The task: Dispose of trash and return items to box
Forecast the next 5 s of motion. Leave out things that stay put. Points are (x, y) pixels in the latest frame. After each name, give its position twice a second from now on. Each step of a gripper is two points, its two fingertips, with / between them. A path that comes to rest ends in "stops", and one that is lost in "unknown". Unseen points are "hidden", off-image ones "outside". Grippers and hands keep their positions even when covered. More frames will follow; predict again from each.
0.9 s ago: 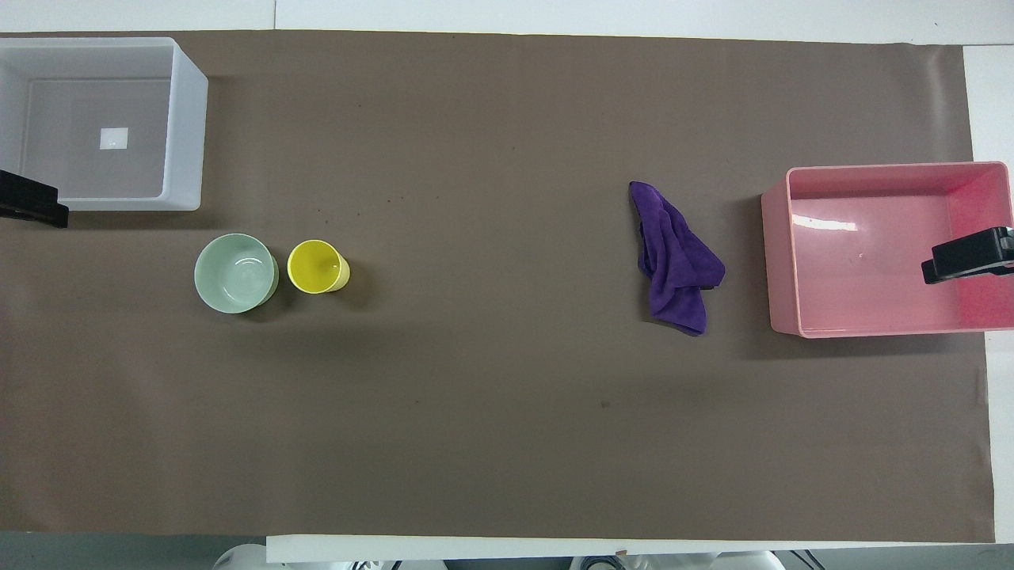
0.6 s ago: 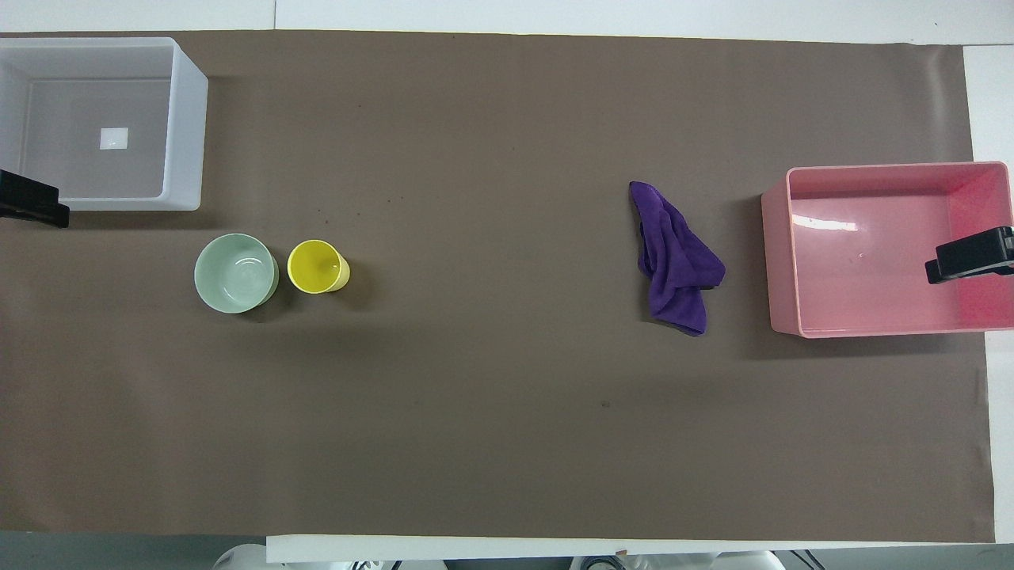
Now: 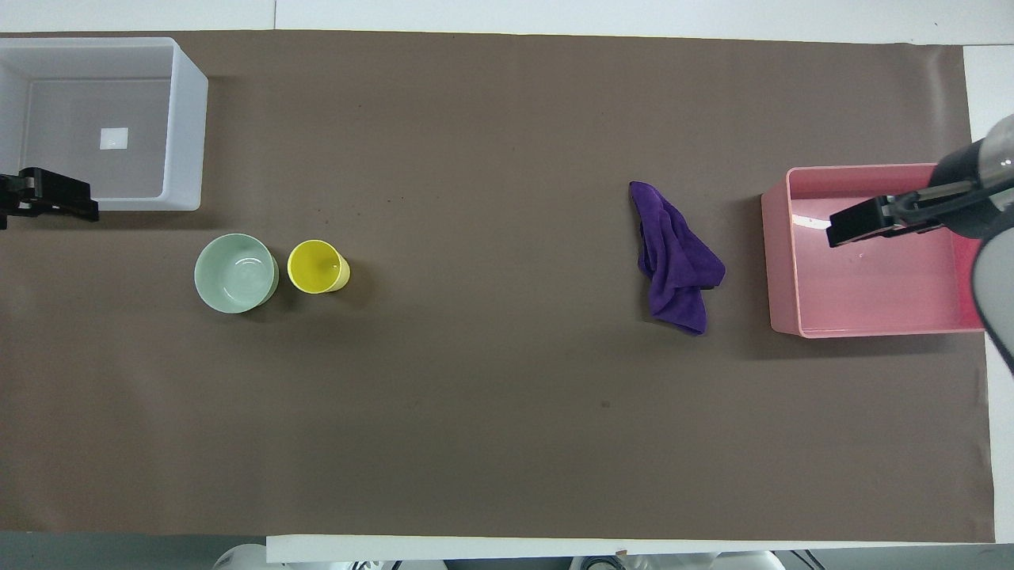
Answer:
pale green bowl: (236, 272) (236, 272) (236, 272) (241, 263) (214, 243) (141, 177) (77, 101) (86, 94) (109, 109) stops
purple cloth: (675, 260) (675, 260) (675, 260) (675, 260) (677, 256) (724, 244) (841, 243) (933, 257) (927, 251) (892, 252) (874, 258)
robot's left gripper: (83, 211)/outside (202, 248)/(140, 261) (235, 272)/(197, 282) (225, 273)/(216, 275) (188, 258)/(186, 259) (95, 201)/(93, 202) (19, 109)/(17, 110) (70, 121)/(67, 124) (72, 93)/(31, 120) (34, 102)/outside (124, 222)/(57, 246)
robot's right gripper: (912, 215)/(830, 229) (760, 209)/(694, 224) (705, 234)/(649, 248) (685, 263)/(650, 271) (673, 265)/(668, 266) (725, 248)/(718, 249) (886, 263)/(879, 264) (1002, 280)/(994, 281) (962, 258)/(956, 259) (939, 255)/(929, 257) (959, 249)/(900, 256)

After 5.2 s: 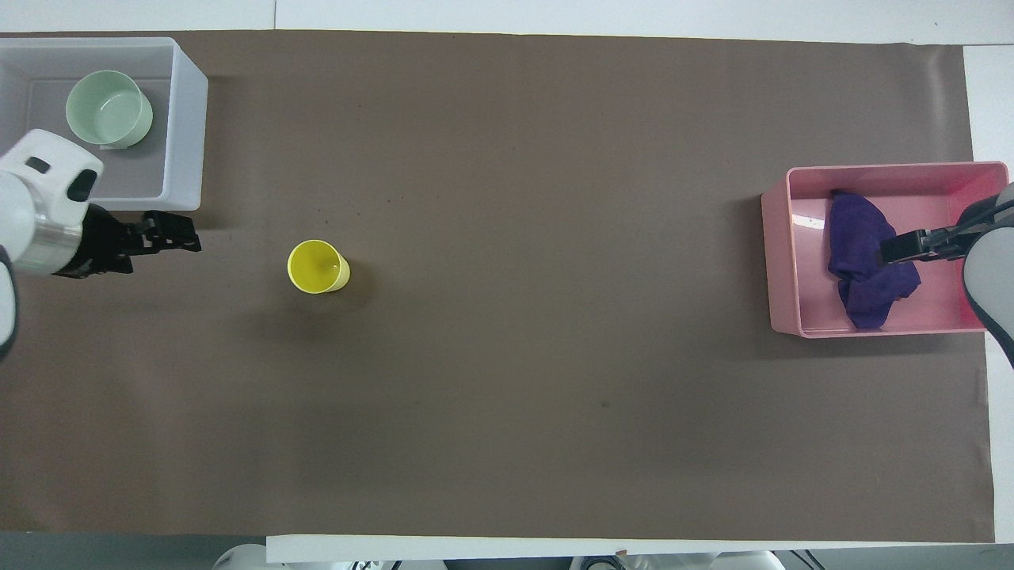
yellow cup: (317, 266) (317, 266) (317, 266) (303, 249) (208, 178) (41, 85) (68, 94) (84, 100) stops
robot's left gripper: (191, 241)/(128, 262) (298, 240)/(245, 260) (312, 254)/(261, 272) (291, 260)/(287, 261) (191, 191)/(190, 192) outside (37, 111)/(35, 112) (56, 106)/(45, 114) (29, 72)/outside (23, 134)/outside (88, 254)/(4, 264)
robot's right gripper: (949, 245)/(881, 251) (962, 250)/(884, 254) outside/(938, 291) outside/(943, 298) outside/(937, 283) (1012, 277)/(923, 284) (1012, 272)/(922, 276) outside/(932, 272) stops

